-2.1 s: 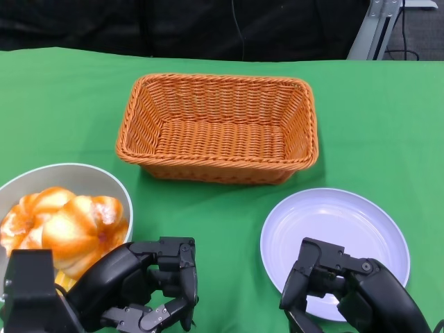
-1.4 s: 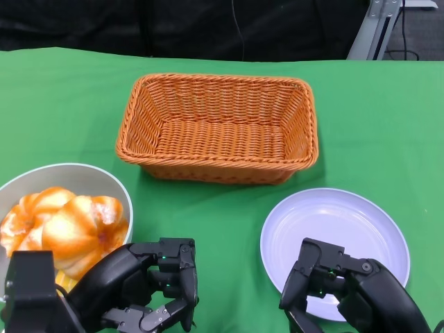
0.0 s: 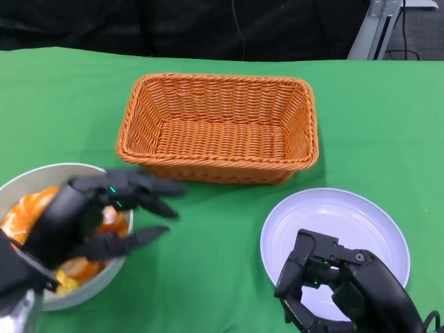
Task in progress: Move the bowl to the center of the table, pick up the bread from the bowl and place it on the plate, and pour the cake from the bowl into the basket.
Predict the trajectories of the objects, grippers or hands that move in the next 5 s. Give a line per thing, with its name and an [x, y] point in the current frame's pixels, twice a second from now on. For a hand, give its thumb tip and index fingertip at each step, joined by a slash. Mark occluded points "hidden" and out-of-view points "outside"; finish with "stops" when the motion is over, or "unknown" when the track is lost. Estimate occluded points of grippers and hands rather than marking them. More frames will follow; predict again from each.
grey bowl: [53, 237] [53, 237] [53, 237] [53, 237] [53, 237] [60, 234] [77, 235] [103, 238] [133, 247] [163, 256] [178, 260]
croissant bread: [83, 237] [83, 237] [83, 237] [83, 237] [83, 237] [92, 237] [112, 236] [140, 236] [169, 246] [199, 258] [212, 264]
ring-shaped bread: [39, 226] [39, 226] [39, 226] [39, 226] [39, 226] [47, 223] [64, 223] [86, 228] [115, 234] [145, 245] [158, 249]
yellow cake slice: [69, 280] [69, 280] [69, 280] [69, 280] [69, 280] [75, 280] [95, 280] [127, 282] [155, 293] [184, 305] [196, 310]
purple cake slice: hidden [36, 255] [36, 255] [36, 255] [36, 255] [43, 253] [58, 254] [83, 260] [111, 267] [140, 277] [153, 280]
left robot hand: [169, 228]/[187, 189] [78, 148]/[70, 91] [12, 137]/[0, 94] [8, 176]/[0, 142] [15, 191]/[0, 163] [29, 177]/[8, 161] [47, 179]/[28, 163] [72, 189]/[55, 173] [100, 196]/[85, 179] [126, 202]/[115, 190] [137, 201]/[127, 191]

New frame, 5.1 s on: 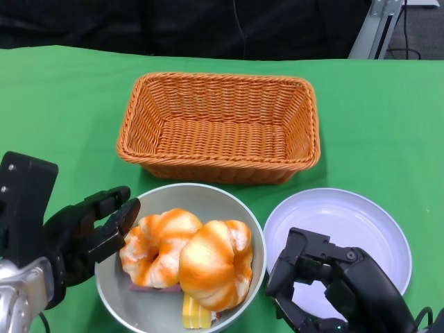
ring-shaped bread: [160, 249] [160, 249] [160, 249] [160, 249] [160, 249] [160, 249] [160, 249] [160, 249] [157, 253] [153, 261] [154, 262]
yellow cake slice: [198, 310] [198, 310] [198, 310] [198, 310] [198, 310] [198, 310] [198, 310] [198, 310] [202, 310] [208, 311] [210, 308]
purple cake slice: [155, 280] [155, 280] [155, 280] [155, 280] [155, 280] [155, 280] [155, 280] [155, 280] [155, 284] [156, 292] [158, 293]
left robot hand: [139, 200]/[129, 191] [127, 189]/[99, 155] [109, 194]/[99, 142] [113, 200]/[113, 168] [118, 206]/[128, 194] [121, 209]/[135, 205] [126, 208]/[138, 204] [134, 205]/[143, 200] [134, 204]/[143, 198] [136, 204]/[145, 199] [133, 202]/[142, 197]
right robot hand: [275, 298]/[270, 293] [274, 298]/[269, 293] [275, 302]/[271, 297] [283, 299]/[270, 274] [292, 295]/[270, 251] [279, 284]/[252, 225] [255, 274]/[227, 210] [237, 271]/[209, 214] [231, 280]/[202, 222] [221, 283]/[191, 221] [216, 295]/[187, 213]

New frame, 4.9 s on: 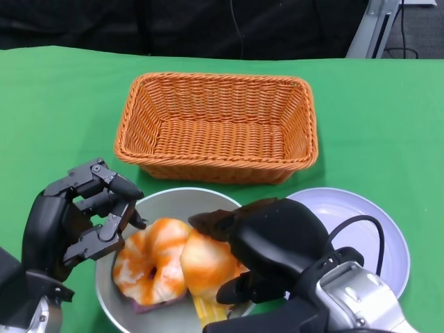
grey bowl: [180, 265] [180, 265] [180, 265] [181, 265] [182, 265] [189, 257] [198, 244] stops
croissant bread: [216, 262] [218, 261] [217, 261] [216, 261] [213, 261] [219, 247] [230, 225] [229, 216] [217, 197] [255, 188] [323, 216]
ring-shaped bread: [154, 262] [154, 262] [153, 262] [153, 264] [154, 263] [160, 255] [169, 244] [171, 248] [175, 253] stops
yellow cake slice: [210, 309] [210, 307] [210, 307] [210, 308] [211, 308] [218, 296] [229, 276] [233, 272] stops
purple cake slice: [158, 293] [158, 293] [158, 293] [158, 293] [159, 293] [165, 287] [173, 278] [177, 282] stops
left robot hand: [133, 202]/[143, 196] [130, 201]/[139, 196] [127, 196]/[137, 191] [125, 193]/[136, 187] [124, 192]/[137, 186] [123, 193]/[136, 188] [123, 195]/[135, 189] [125, 197]/[135, 192] stops
right robot hand: [216, 297]/[188, 220] [212, 298]/[186, 204] [207, 311]/[182, 217] [202, 318]/[176, 224] [200, 308]/[174, 222] [206, 287]/[179, 212] [216, 262]/[191, 196] [211, 253]/[190, 194] [195, 238]/[177, 178] [234, 230]/[217, 163] [306, 261]/[284, 194]

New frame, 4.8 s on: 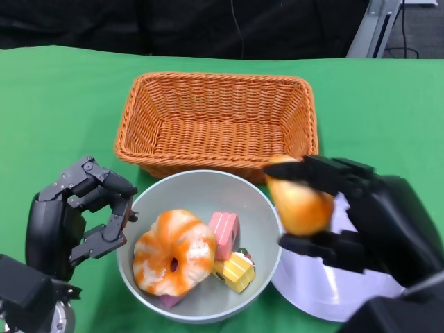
croissant bread: [300, 196] [357, 247] [363, 250] [363, 258] [363, 266] [344, 269] [335, 276] [325, 283] [321, 286] stops
left robot hand: [129, 197]/[137, 191] [126, 199]/[134, 193] [125, 198]/[133, 192] [125, 199]/[133, 193] [124, 200]/[133, 194] [124, 200]/[133, 194] [124, 200]/[133, 194] [124, 200]/[133, 194] [124, 201]/[134, 195] [124, 201]/[134, 196] [120, 197]/[130, 191]
right robot hand: [279, 241]/[262, 169] [345, 291]/[316, 230] [354, 288]/[325, 234] [352, 298]/[324, 233] [350, 307]/[323, 232] [345, 309]/[320, 225] [344, 308]/[320, 221] [343, 306]/[319, 216] [329, 298]/[306, 206] [291, 291]/[265, 198] [239, 299]/[203, 207]

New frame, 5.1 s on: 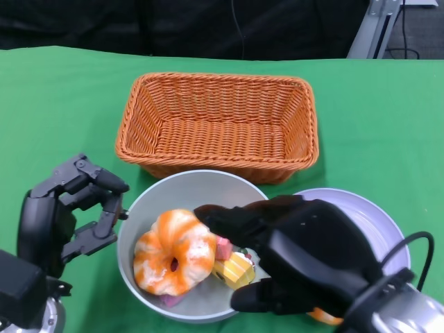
ring-shaped bread: [175, 253] [175, 253] [175, 253] [168, 250] [167, 248] [166, 247] [166, 249] [166, 250] [166, 250] [167, 250] [166, 253]
yellow cake slice: [234, 271] [234, 271] [234, 271] [228, 275] [225, 277] stops
left robot hand: [118, 195]/[128, 189] [118, 193]/[126, 187] [111, 190]/[117, 184] [103, 179]/[109, 173] [99, 173]/[105, 167] [100, 173]/[104, 168] [97, 176]/[100, 173] [95, 177]/[98, 176] [101, 181]/[104, 179] [104, 180]/[107, 178] [106, 176]/[108, 174]
right robot hand: [231, 302]/[194, 211] [214, 298]/[180, 221] [201, 282]/[175, 211] [193, 282]/[165, 207] [200, 286]/[167, 211] [215, 289]/[176, 222] [221, 287]/[177, 226] [225, 290]/[173, 236] [225, 291]/[165, 244] [225, 292]/[167, 251] [221, 295]/[165, 259]

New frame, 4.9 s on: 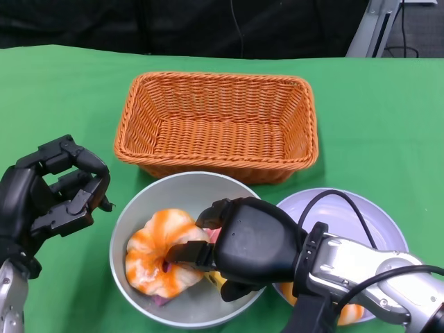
ring-shaped bread: [166, 253] [166, 255] [164, 257] [164, 256] [166, 254] [174, 264] [179, 267] [183, 270] [189, 277] [191, 281] [190, 282]
right robot hand: [223, 295]/[166, 259] [215, 296]/[163, 262] [198, 289]/[161, 269] [196, 287]/[160, 267] [198, 279]/[164, 259] [207, 276]/[173, 257] [225, 280]/[180, 255] [243, 284]/[187, 252] [239, 292]/[174, 240] [220, 296]/[159, 232] [206, 298]/[156, 235]

